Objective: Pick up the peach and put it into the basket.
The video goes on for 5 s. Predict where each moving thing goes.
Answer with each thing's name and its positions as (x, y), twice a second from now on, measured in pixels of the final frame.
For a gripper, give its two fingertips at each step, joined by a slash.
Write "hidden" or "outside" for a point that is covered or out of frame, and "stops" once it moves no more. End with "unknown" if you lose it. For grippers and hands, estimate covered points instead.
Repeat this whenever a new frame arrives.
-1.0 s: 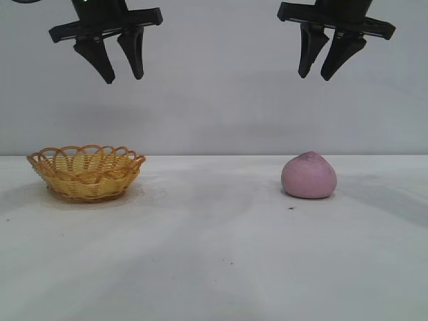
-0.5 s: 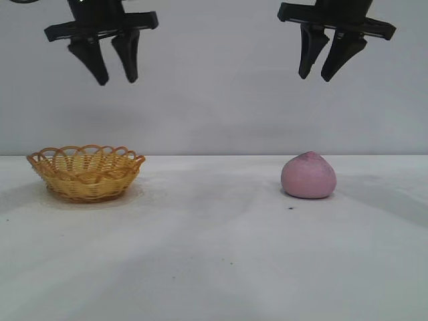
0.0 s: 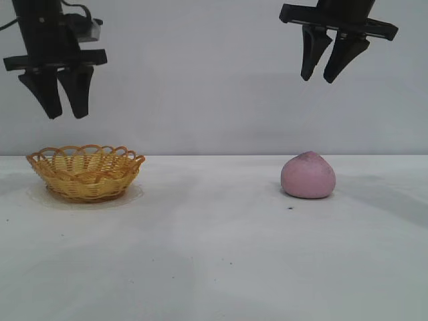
yellow woven basket: (86, 173) (89, 171) (149, 135) (174, 165) (194, 178) (188, 195) stops
left gripper: (54, 118)/(81, 117) (50, 170)/(73, 171) (93, 133)/(104, 123) (105, 180)/(113, 162) (121, 195)/(134, 176) (96, 205)/(133, 180) (75, 175)/(122, 143) outside outside outside outside
right gripper: (306, 80)/(329, 82) (306, 80)/(330, 83) (307, 81)/(330, 83) (306, 81)/(330, 83) (306, 81)/(330, 83) (306, 81)/(330, 83) (306, 83)/(330, 86) (305, 93)/(329, 97) (309, 100)/(332, 103) (312, 126)/(337, 129) (310, 141)/(335, 145)

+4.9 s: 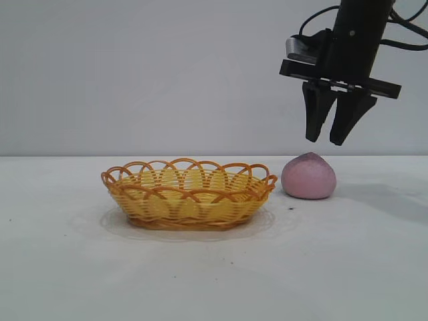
pink peach: (308, 176) (308, 176) (315, 181) (260, 134) (216, 159) (188, 180) (184, 183) stops
right gripper: (312, 141)/(337, 144) (299, 143)/(324, 147) (303, 173)/(325, 171) (262, 121)/(273, 115) (212, 147)/(226, 140) (179, 148)/(214, 147) (319, 122)/(366, 120) outside outside outside outside

